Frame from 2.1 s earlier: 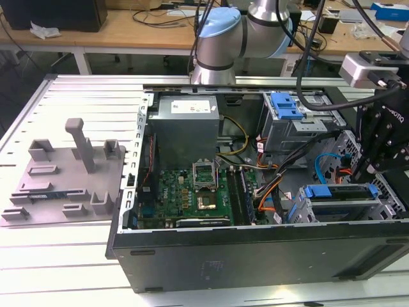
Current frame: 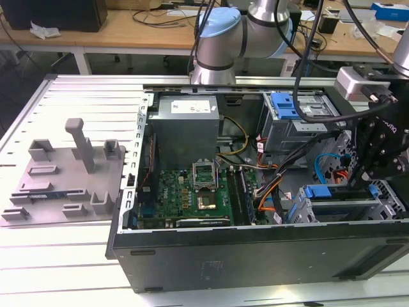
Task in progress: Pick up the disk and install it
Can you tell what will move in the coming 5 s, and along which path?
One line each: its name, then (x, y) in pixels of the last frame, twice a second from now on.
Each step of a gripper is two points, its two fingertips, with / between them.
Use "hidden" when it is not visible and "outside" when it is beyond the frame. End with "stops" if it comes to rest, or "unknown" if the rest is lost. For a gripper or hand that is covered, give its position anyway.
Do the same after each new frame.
gripper: (358, 181)/(360, 184) (357, 182)/(359, 185) (356, 183)/(358, 186) (362, 166)/(371, 179) (368, 159)/(377, 172) (368, 158)/(377, 171) (368, 158)/(377, 171) (368, 158)/(377, 171) (368, 158)/(377, 171) (364, 152)/(373, 164) (360, 151)/(365, 156)

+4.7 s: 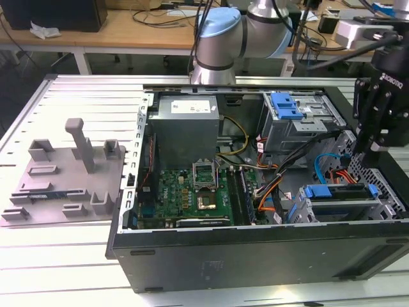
gripper: (361, 150)/(370, 161) (358, 151)/(362, 155) (352, 152)/(356, 156) (350, 149)/(354, 153) (349, 147)/(353, 151) (345, 146)/(352, 151) (344, 147)/(351, 153) (343, 149)/(350, 155) (345, 149)/(352, 155) (344, 151)/(351, 157) (344, 153)/(351, 159)

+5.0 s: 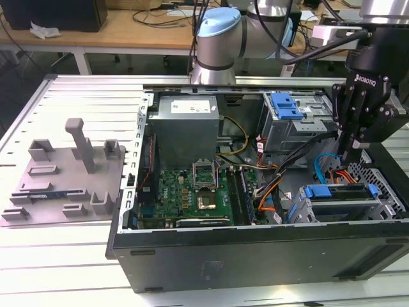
gripper: (344, 153)/(351, 159) (344, 156)/(350, 162) (345, 159)/(347, 161) (345, 159)/(347, 161) (347, 162)/(349, 165) (350, 166)/(352, 168) (352, 169)/(355, 171) (353, 171)/(355, 173) (350, 173)/(353, 176) stops

